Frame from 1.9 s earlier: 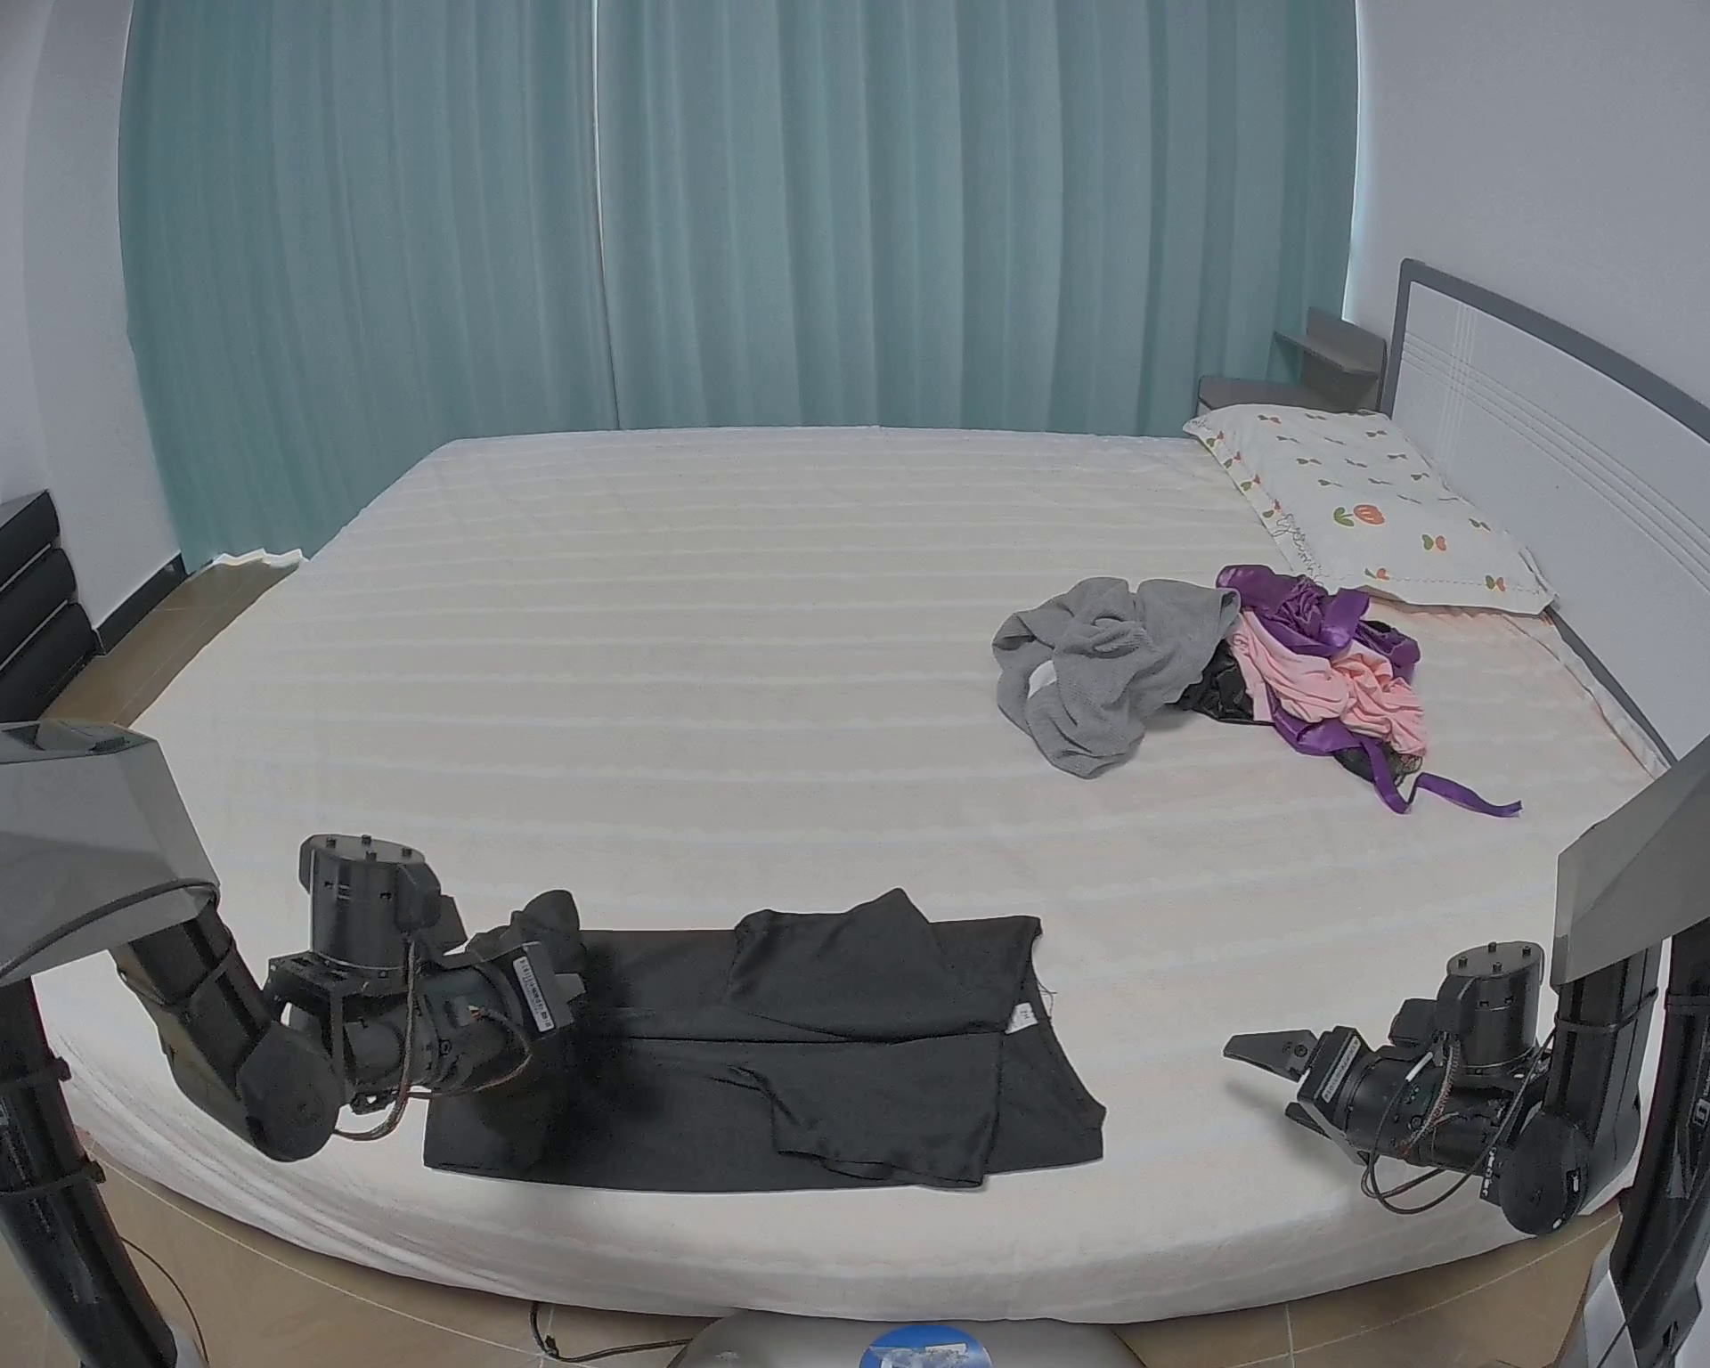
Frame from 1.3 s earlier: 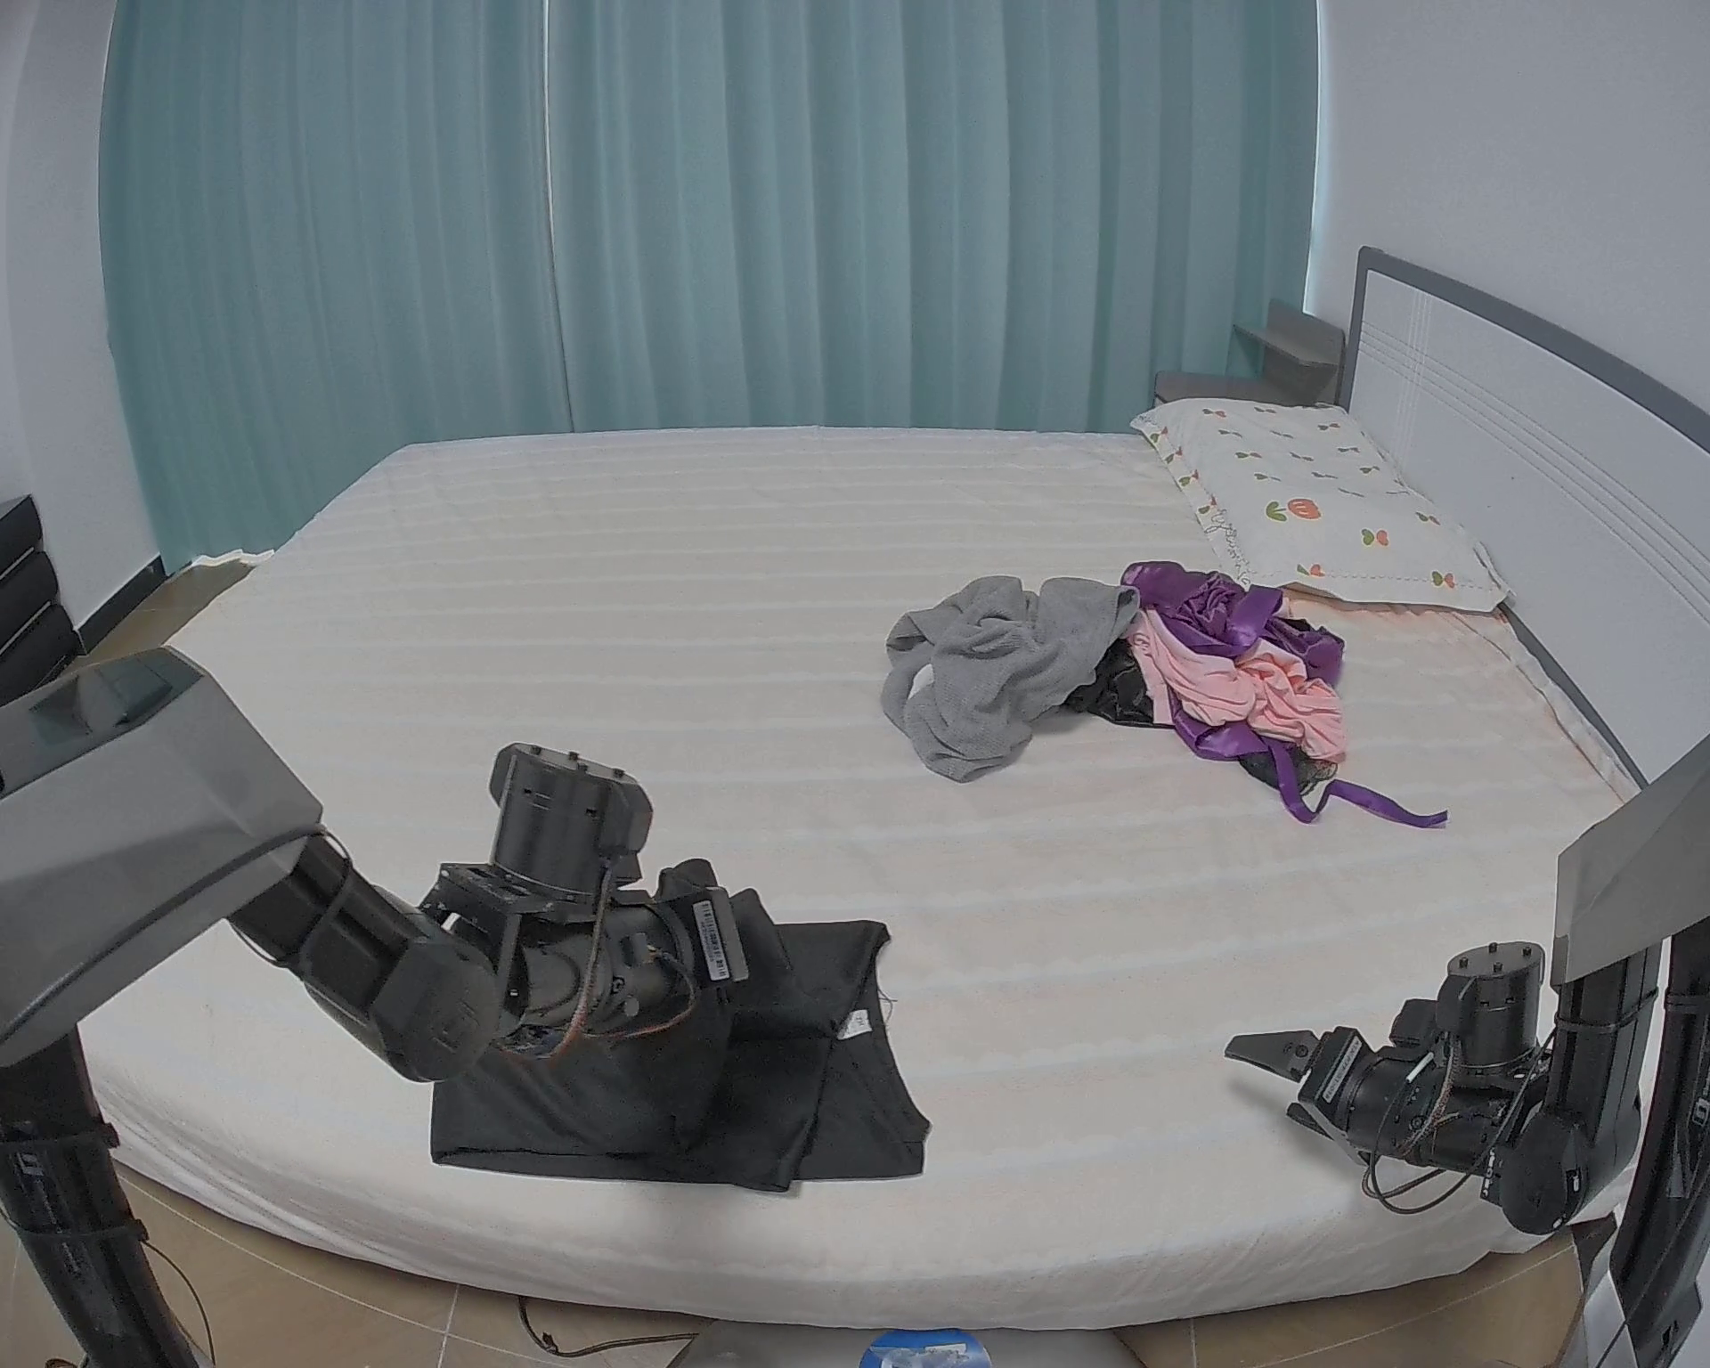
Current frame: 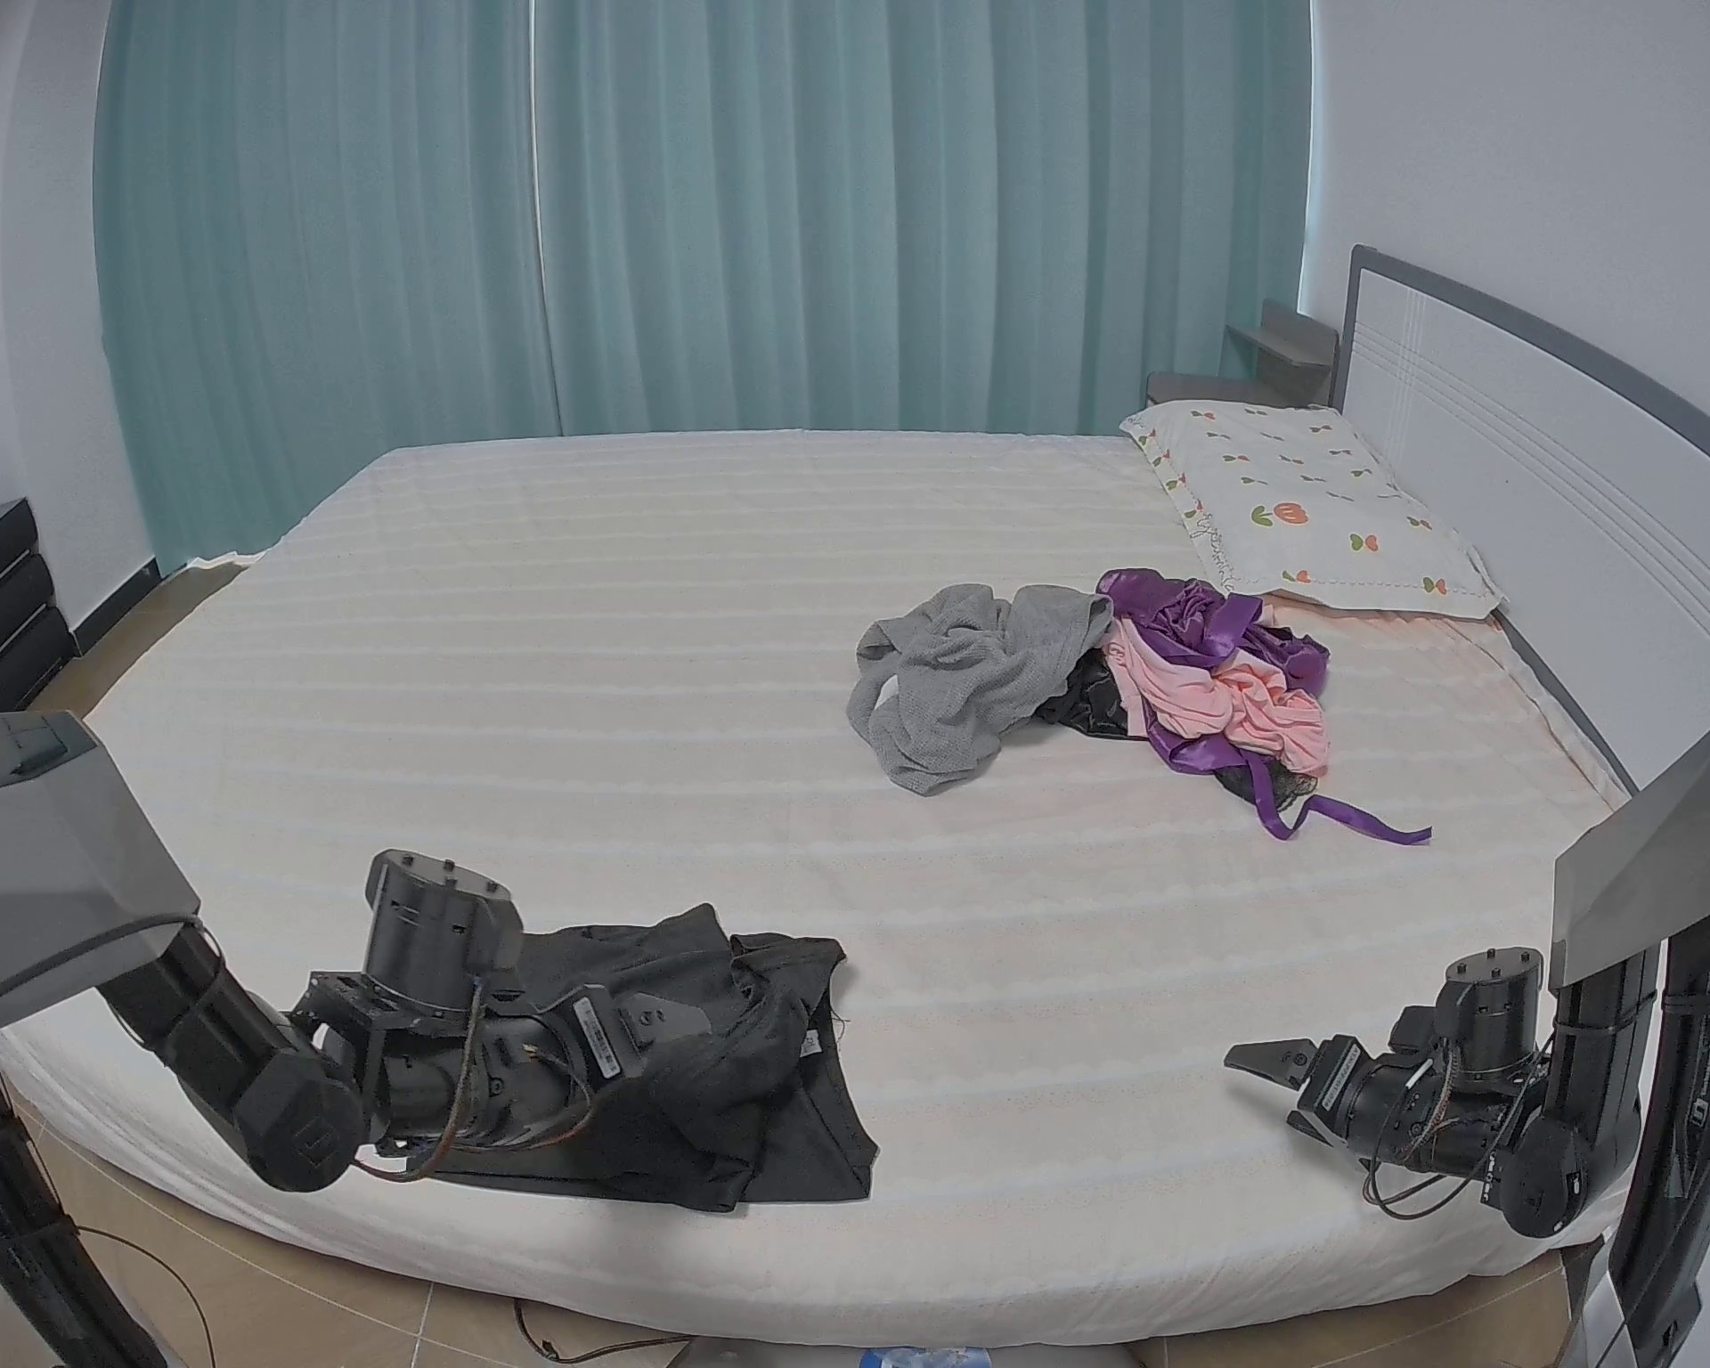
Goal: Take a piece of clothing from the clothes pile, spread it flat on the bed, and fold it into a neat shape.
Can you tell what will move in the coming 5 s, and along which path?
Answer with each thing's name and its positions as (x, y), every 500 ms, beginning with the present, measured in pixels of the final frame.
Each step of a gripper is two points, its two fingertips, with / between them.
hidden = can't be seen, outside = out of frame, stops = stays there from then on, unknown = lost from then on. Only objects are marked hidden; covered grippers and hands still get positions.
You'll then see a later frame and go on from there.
black shirt: (652, 1066) (653, 1032) (678, 1019) (730, 1020) (840, 1023) (970, 1023) (1018, 1031) (1037, 1036) stops
robot's left gripper: (589, 1089)/(697, 1026) (559, 1120)/(652, 1047) (557, 1122)/(650, 1051) (550, 1113)/(635, 1034) (551, 1107)/(628, 1019) (555, 1109)/(633, 1022) (557, 1123)/(640, 1041) stops
robot's right gripper: (1233, 1052)/(1293, 1113) (1226, 1055)/(1286, 1115) (1224, 1058)/(1285, 1118) (1222, 1053)/(1283, 1112) (1212, 1020)/(1273, 1078) (1086, 1027)/(1186, 1051) (1130, 1020)/(1242, 1026) (1205, 1017)/(1311, 1028) (1268, 962)/(1359, 988) (1218, 994)/(1303, 1017) (1291, 1045)/(1297, 1046)

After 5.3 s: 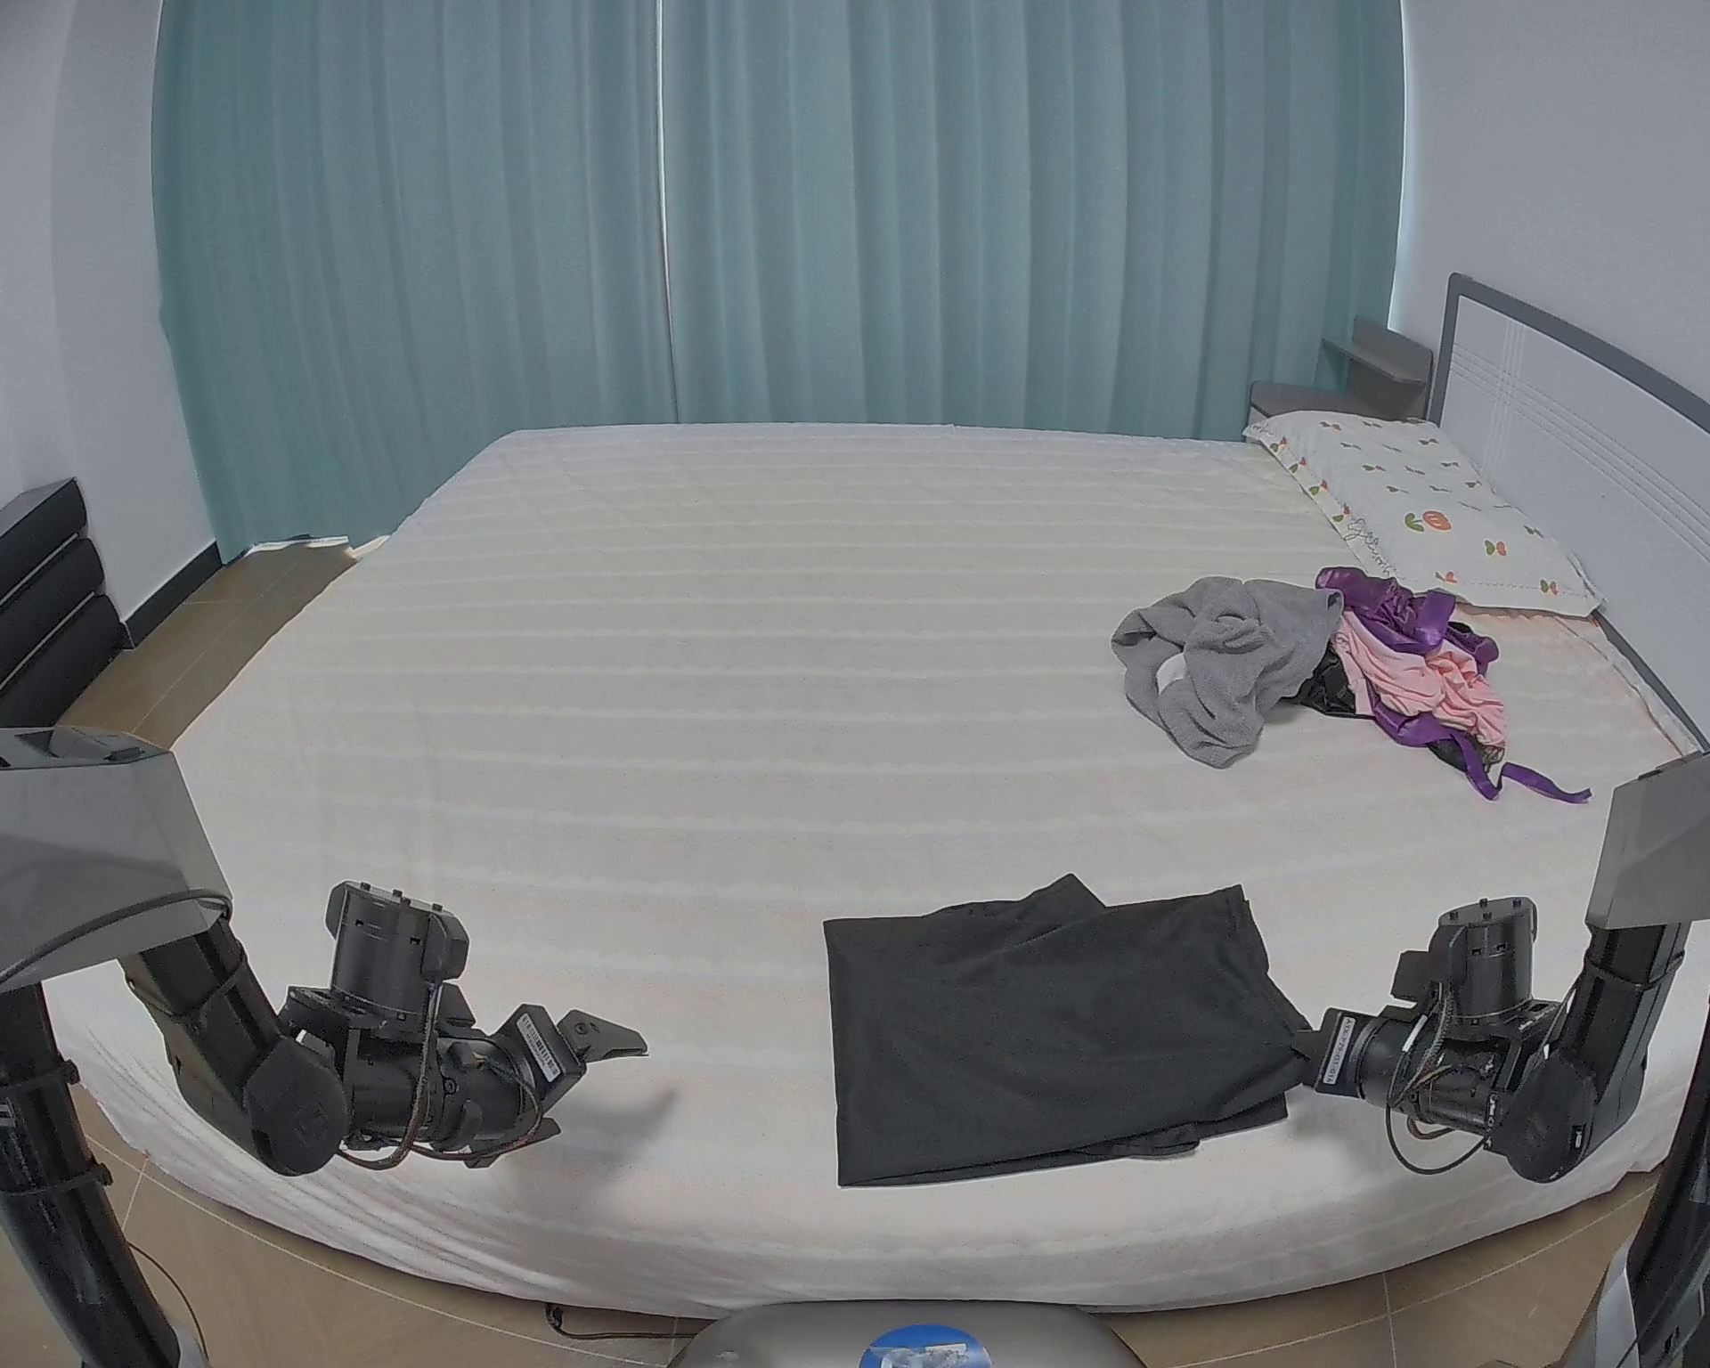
black shirt: (1053, 1034) (1051, 1036) (1031, 1039) (979, 1048) (957, 1053) stops
robot's left gripper: (556, 1127)/(640, 1050) (555, 1122)/(638, 1044) (558, 1120)/(642, 1041) (559, 1116)/(641, 1035) (614, 1088)/(695, 999) (662, 997)/(740, 908) (705, 964)/(792, 891) (737, 939)/(742, 935) (738, 946)/(743, 942) (735, 948)/(741, 943) (716, 968)/(761, 933)
robot's right gripper: (1300, 1034)/(1308, 1036) (1265, 981)/(1354, 1010) (1278, 902)/(1351, 958) (1244, 885)/(1305, 951) (1179, 906)/(1243, 969) (1127, 890)/(1194, 949) (1097, 878)/(1163, 934) (1091, 885)/(1158, 941) (1134, 907)/(1140, 912) (1150, 906)/(1154, 909) (1128, 893)/(1172, 932)

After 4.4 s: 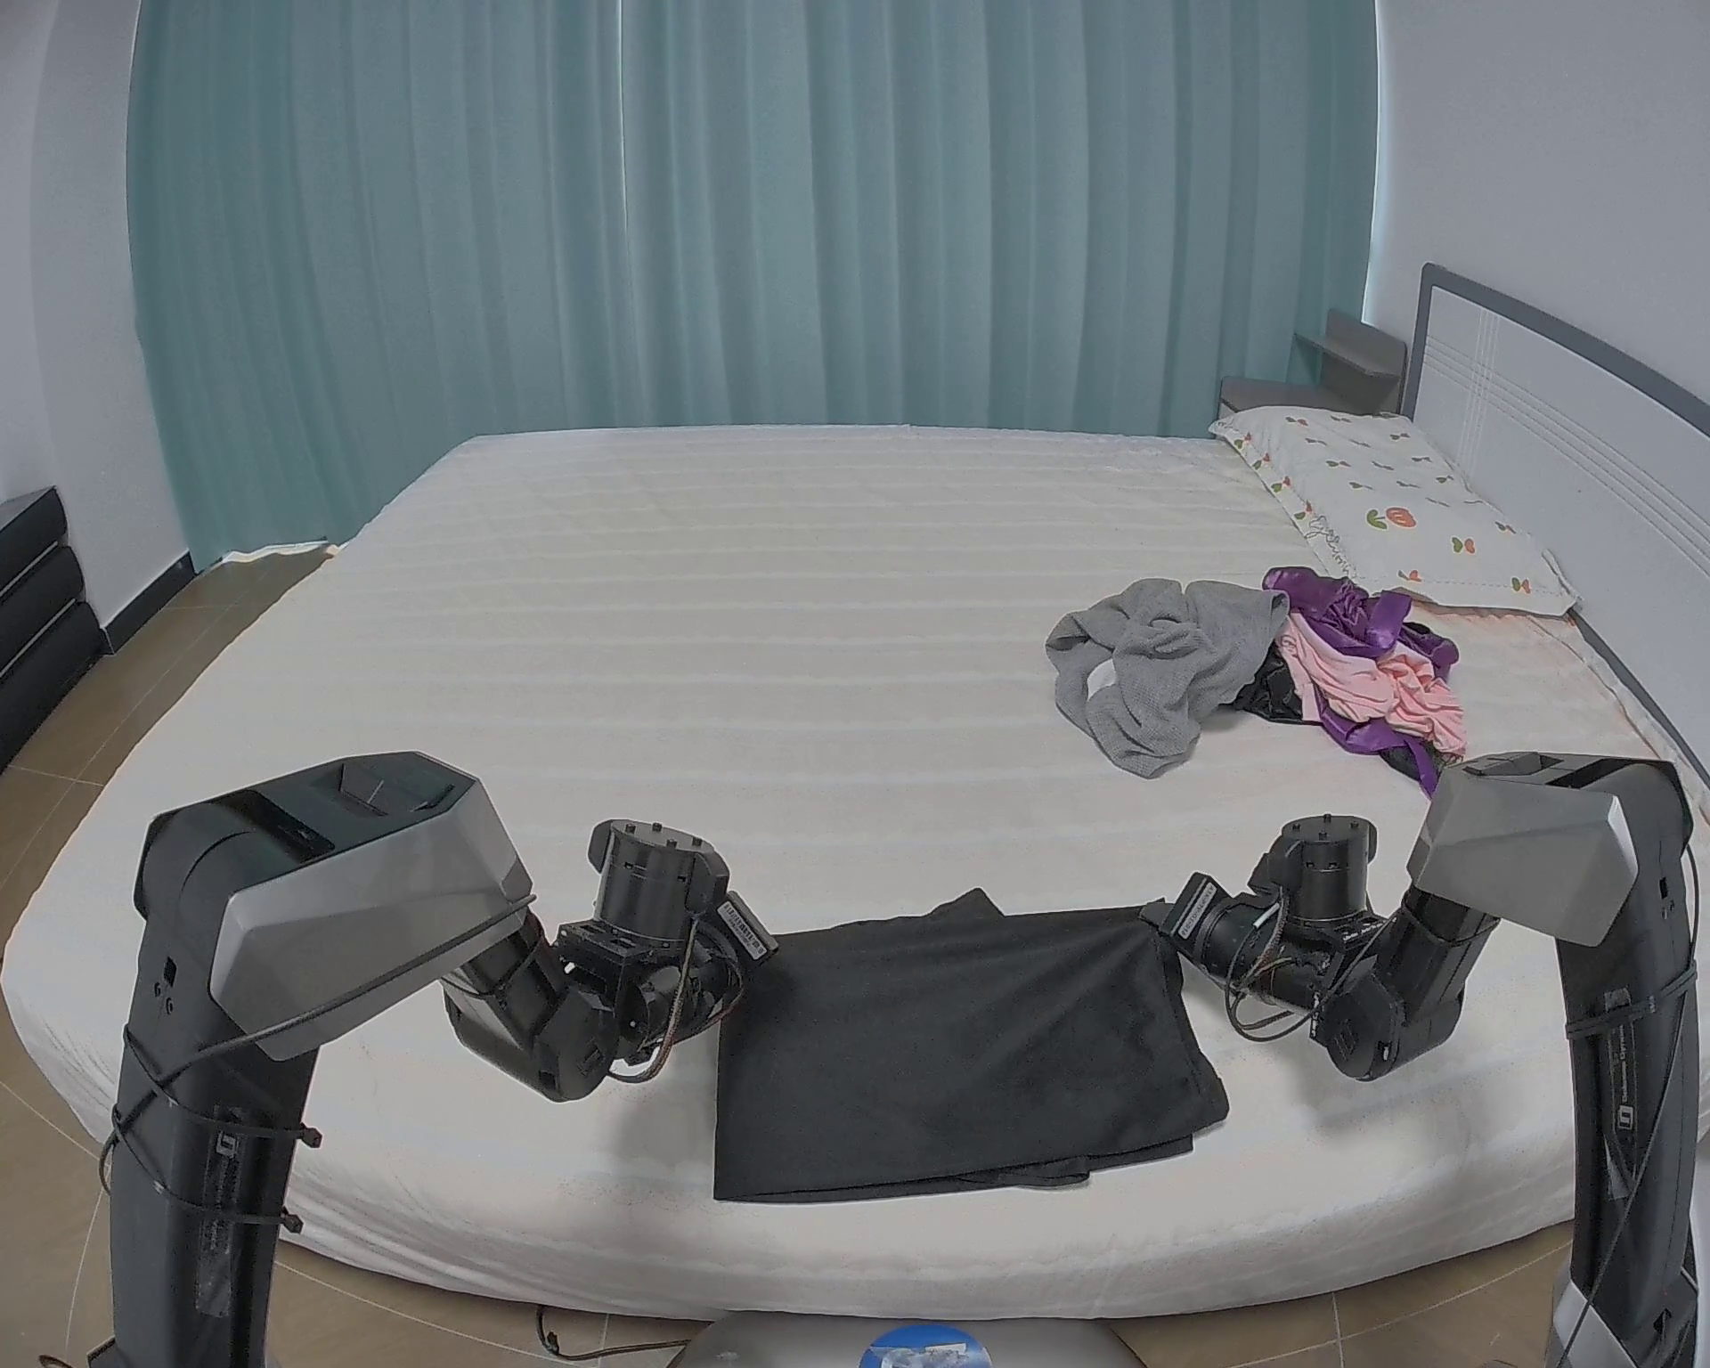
robot's left gripper: (735, 947)/(741, 943) (730, 957)/(745, 945) (685, 989)/(768, 913) (659, 996)/(735, 913) (656, 992)/(732, 909) (657, 992)/(733, 908) (657, 991)/(733, 908) (659, 993)/(736, 909) (658, 996)/(737, 916) (666, 986)/(746, 909) (706, 942)/(791, 873)
robot's right gripper: (1150, 906)/(1153, 909) (1142, 904)/(1160, 921) (1136, 890)/(1204, 950) (1168, 1027)/(1233, 1070) (1203, 1102)/(1209, 1104) (1221, 1114)/(1225, 1115) (1178, 1051)/(1250, 1075) (1123, 912)/(1186, 955) (1148, 898)/(1153, 903) stops

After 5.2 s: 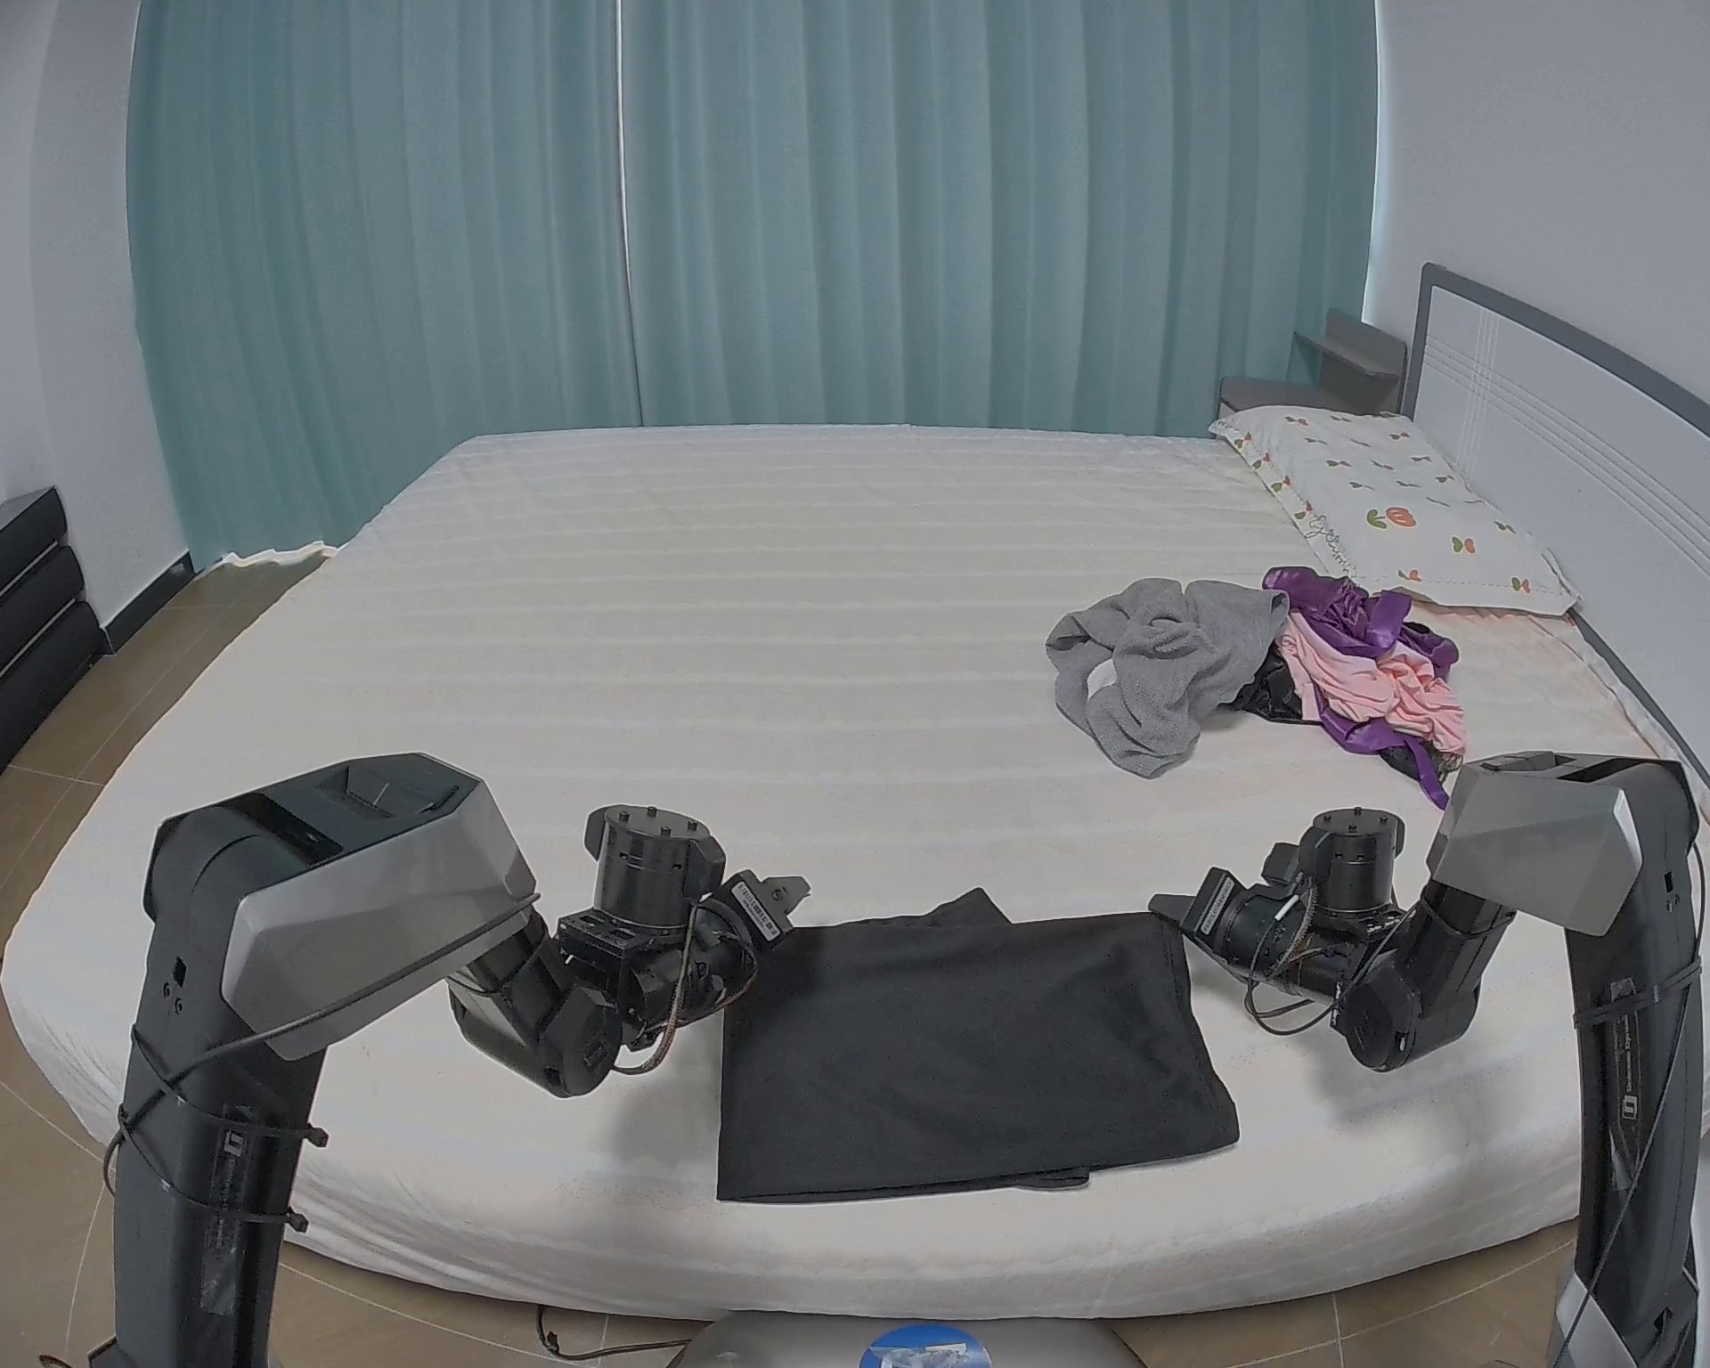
robot's left gripper: (724, 943)/(794, 888) (745, 912)/(750, 908) (743, 920)/(748, 916) (699, 964)/(784, 897) (706, 1028)/(799, 978) (712, 1034)/(807, 992) (743, 1027)/(783, 1010) (755, 1026)/(762, 1023) stops
robot's right gripper: (1155, 898)/(1158, 900) (1158, 895)/(1162, 898) (1165, 893)/(1168, 895) (1131, 876)/(1191, 927) (1143, 874)/(1199, 930) (1131, 882)/(1188, 937) stops

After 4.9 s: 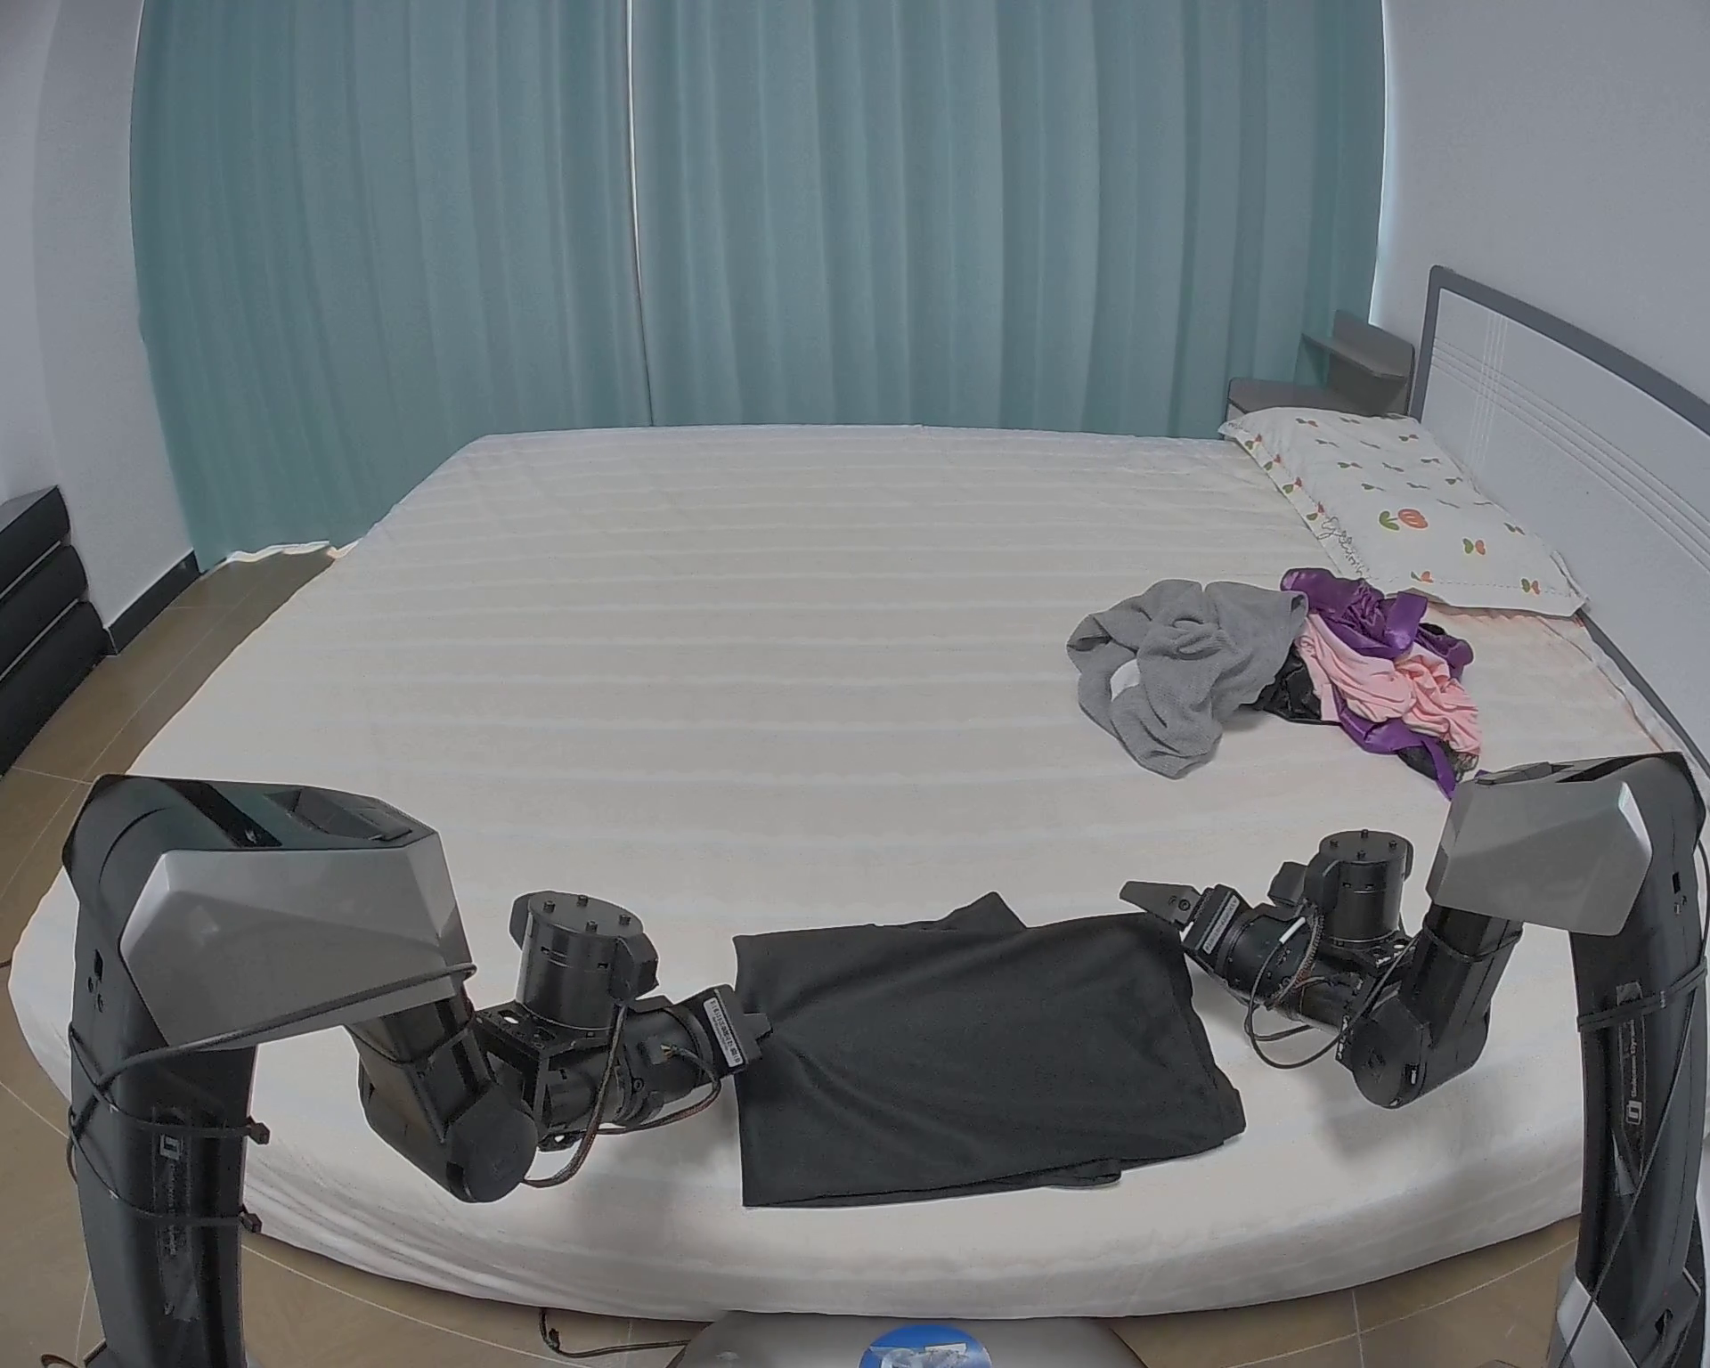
robot's left gripper: (750, 1027)/(758, 1023) (744, 1023)/(751, 1020) (739, 1025)/(746, 1021) (738, 1025)/(746, 1022) (739, 1028)/(746, 1025) (741, 1033)/(748, 1030) (739, 1048)/(747, 1044) (692, 1061)/(791, 1018) (637, 1058)/(728, 1004) (516, 1070)/(587, 988) (380, 972)/(447, 879)
robot's right gripper: (1127, 886)/(1185, 940) (1132, 884)/(1189, 939) (1132, 886)/(1189, 940) (1132, 888)/(1190, 942) (1133, 888)/(1191, 942) (1134, 888)/(1191, 942) (1133, 888)/(1191, 942) (1133, 888)/(1191, 942) (1133, 890)/(1191, 945) (1151, 856)/(1210, 914) (1256, 799)/(1317, 862)

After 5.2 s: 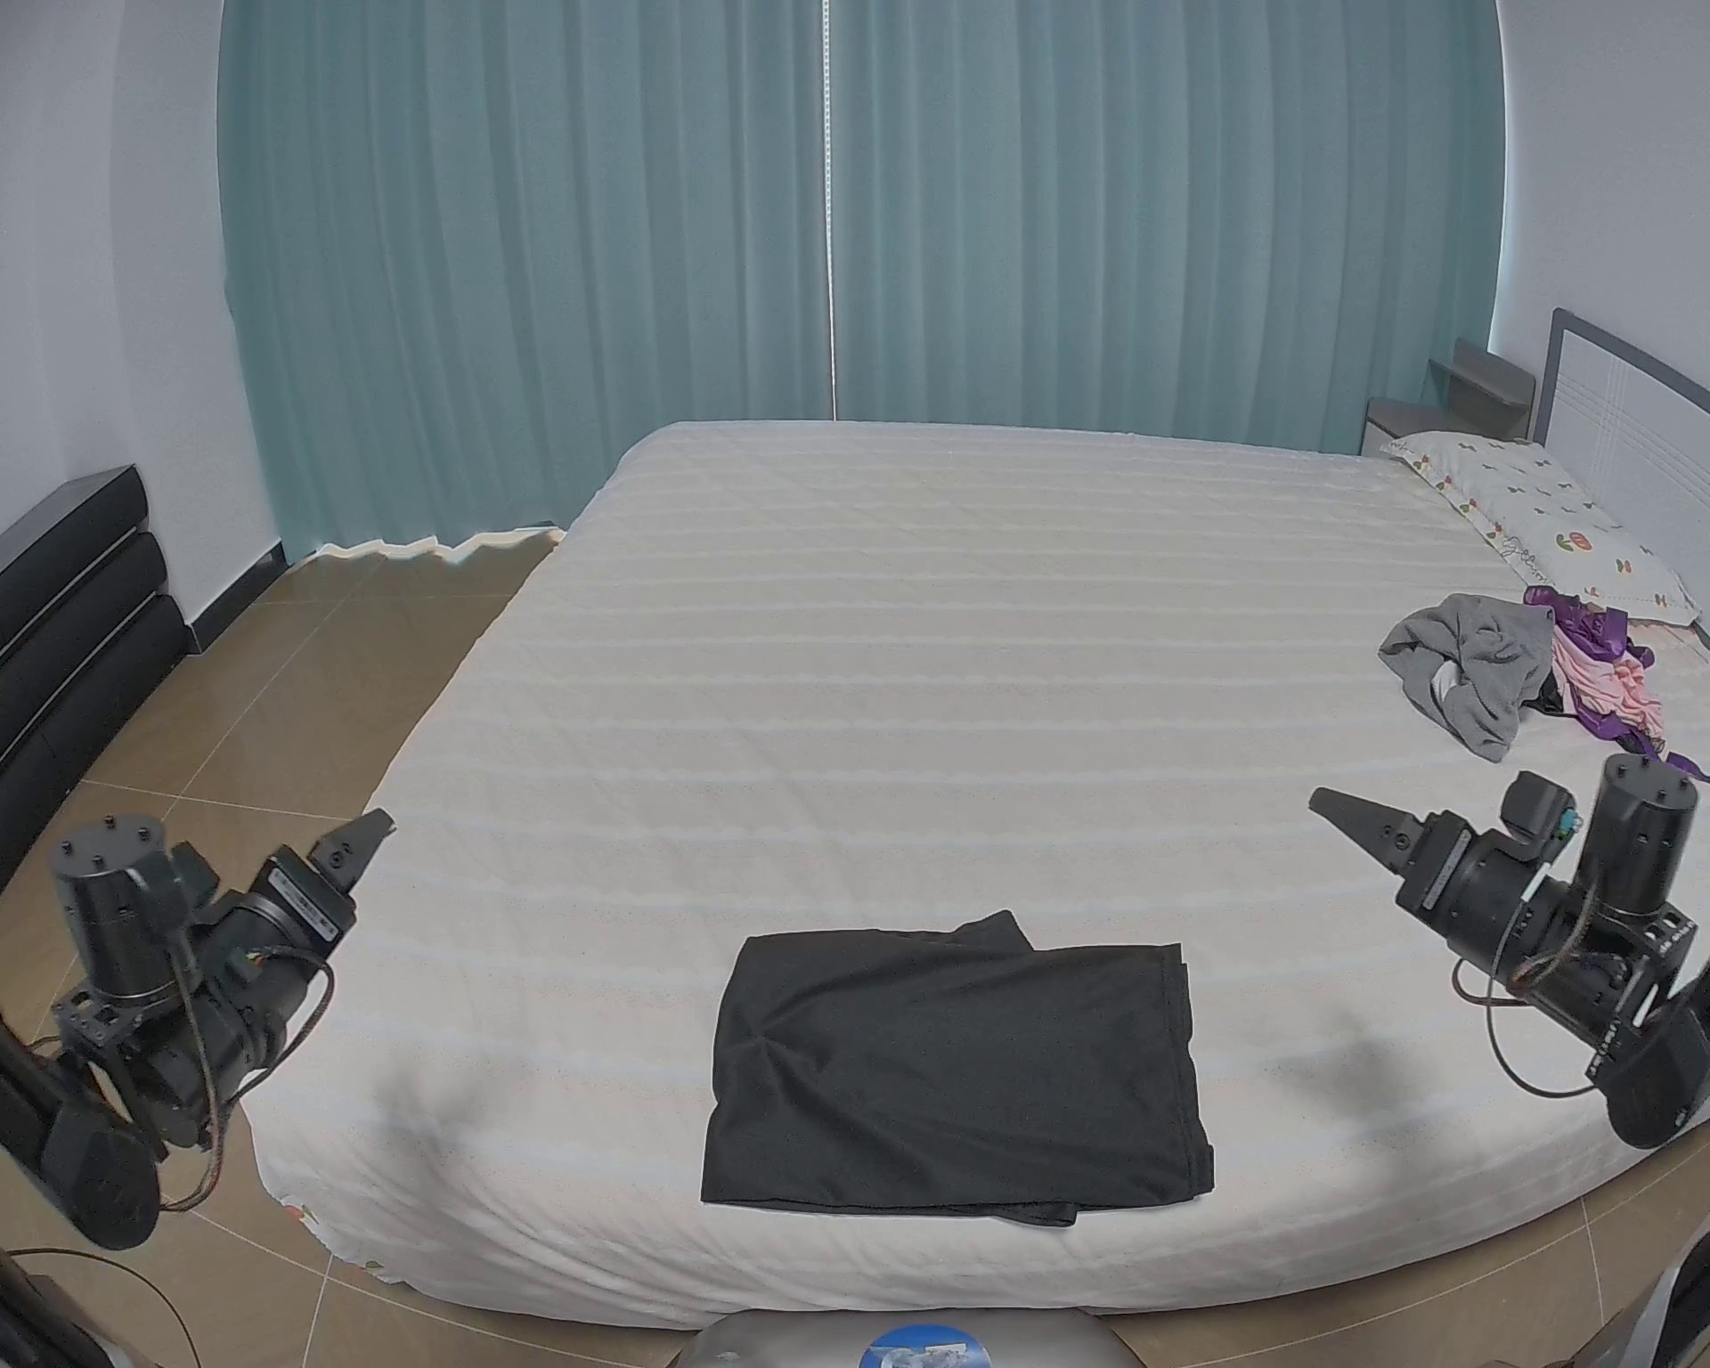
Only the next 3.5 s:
robot's left gripper: (314, 922)/(381, 827) (132, 917)/(209, 849) outside/(69, 951) outside/(5, 1042) outside/(60, 1091) (56, 1125)/(157, 1166) (86, 1139)/(207, 1209) (89, 1140)/(210, 1211)
robot's right gripper: (1321, 795)/(1383, 847) (1491, 820)/(1545, 848) (1564, 1022)/(1626, 989) (1646, 1146)/outside outside (1594, 1163)/(1688, 1102) stops

